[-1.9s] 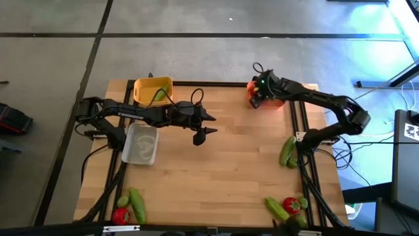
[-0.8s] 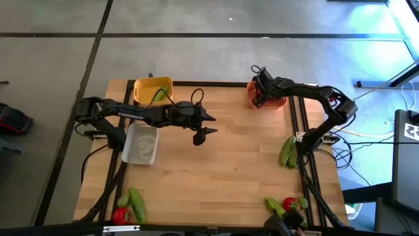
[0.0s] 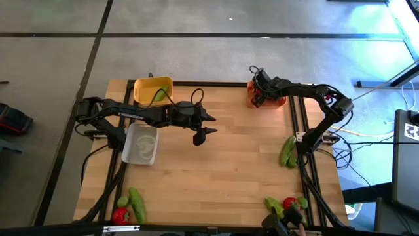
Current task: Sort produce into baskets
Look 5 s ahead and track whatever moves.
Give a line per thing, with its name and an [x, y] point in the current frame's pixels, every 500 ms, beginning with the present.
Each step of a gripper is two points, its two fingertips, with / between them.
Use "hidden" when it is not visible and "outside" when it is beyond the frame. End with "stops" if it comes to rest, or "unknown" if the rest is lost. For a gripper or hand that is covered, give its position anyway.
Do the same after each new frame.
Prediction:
robot's left gripper: [216, 121]/[217, 130] [216, 122]/[217, 131] [217, 133]/[216, 144] [213, 147]/[210, 158] [190, 163]/[187, 174] [169, 183]/[165, 195] [157, 196]/[152, 207] [148, 204]/[142, 215] [143, 205]/[136, 215] [144, 202]/[135, 212] [145, 202]/[139, 211]
robot's right gripper: [260, 97]/[269, 88] [256, 89]/[266, 80] [239, 108]/[246, 96] [232, 123]/[237, 109] stops

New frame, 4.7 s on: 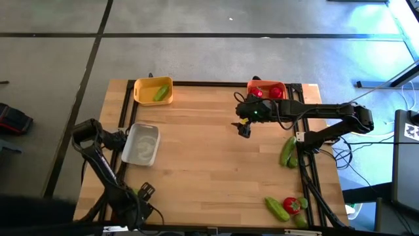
green cucumber: [137, 206] [145, 205] [157, 197] [169, 168] [169, 136] [162, 112] [155, 87] hidden hidden hidden hidden
robot's left gripper: [144, 202]/[136, 211] [148, 201]/[144, 209] [164, 194]/[161, 202] [178, 167]/[179, 175] [173, 123]/[178, 130] [162, 94]/[169, 99] [150, 79]/[158, 83] [147, 74]/[155, 76] [150, 82]/[158, 84] [152, 85]/[159, 88] [151, 85]/[161, 88]

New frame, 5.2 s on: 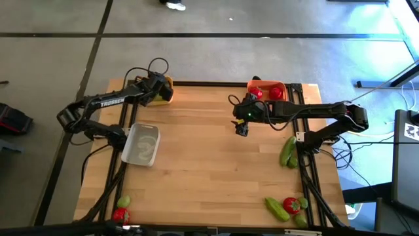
robot's left gripper: [152, 81]/[162, 86] [170, 83]/[178, 90] [185, 107]/[191, 117] [190, 125]/[193, 136] [191, 146]/[192, 158] [191, 159]/[191, 172] [169, 170]/[171, 181] [148, 184]/[152, 195] [134, 195]/[140, 205] [125, 197]/[130, 208] [124, 195]/[128, 207]
robot's right gripper: [232, 120]/[236, 107] [231, 122]/[235, 108] [231, 123]/[235, 110] [232, 124]/[235, 110] [232, 124]/[236, 110] [233, 128]/[236, 114] [236, 134]/[237, 120] [236, 134]/[238, 121] [235, 134]/[237, 120] stops

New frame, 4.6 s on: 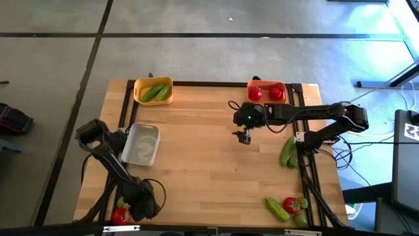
robot's left gripper: [124, 196]/[129, 208] [123, 195]/[128, 207] [125, 196]/[127, 203] [129, 194]/[130, 200] [139, 183]/[142, 189] [144, 151]/[148, 157] [144, 141]/[149, 145] [147, 147]/[151, 151] [144, 147]/[151, 154] [150, 149]/[155, 158] [160, 151]/[164, 160]

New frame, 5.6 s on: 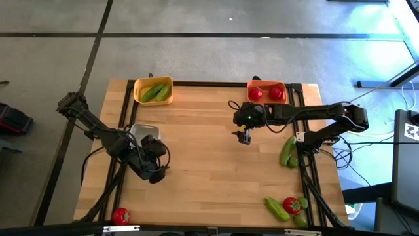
red tomato: [120, 216] [120, 216] [120, 216] [120, 216] [120, 216] [120, 216] hidden hidden hidden [132, 214] [133, 214]
robot's left gripper: [164, 151]/[169, 168] [163, 156]/[171, 170] [177, 170]/[181, 184] [174, 183]/[177, 198] [159, 190]/[161, 207] [139, 202]/[143, 218] [125, 206]/[127, 223] [118, 205]/[118, 223] [119, 203]/[120, 220] [128, 201]/[128, 219] [126, 206]/[127, 218]

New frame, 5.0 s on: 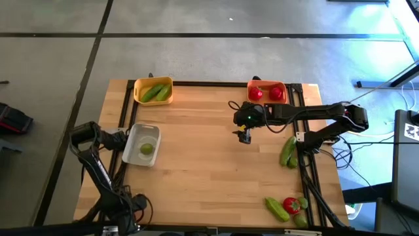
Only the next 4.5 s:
red tomato: [133, 214] [143, 204] [167, 179] [187, 159] [203, 144] [215, 132] stops
robot's left gripper: [126, 206]/[127, 218] [140, 197]/[142, 209] [171, 169]/[173, 181] [196, 141]/[199, 153] [214, 126]/[216, 137] [220, 127]/[222, 137] [220, 125]/[223, 138] [208, 125]/[211, 138] [203, 123]/[207, 136] [206, 123]/[210, 135]
robot's right gripper: [233, 132]/[235, 118] [233, 132]/[235, 118] [239, 131]/[241, 118] [238, 133]/[239, 119] [234, 132]/[236, 119] [229, 134]/[231, 121] [223, 137]/[225, 124] [220, 136]/[222, 123] [215, 137]/[217, 124] [212, 138]/[214, 126]

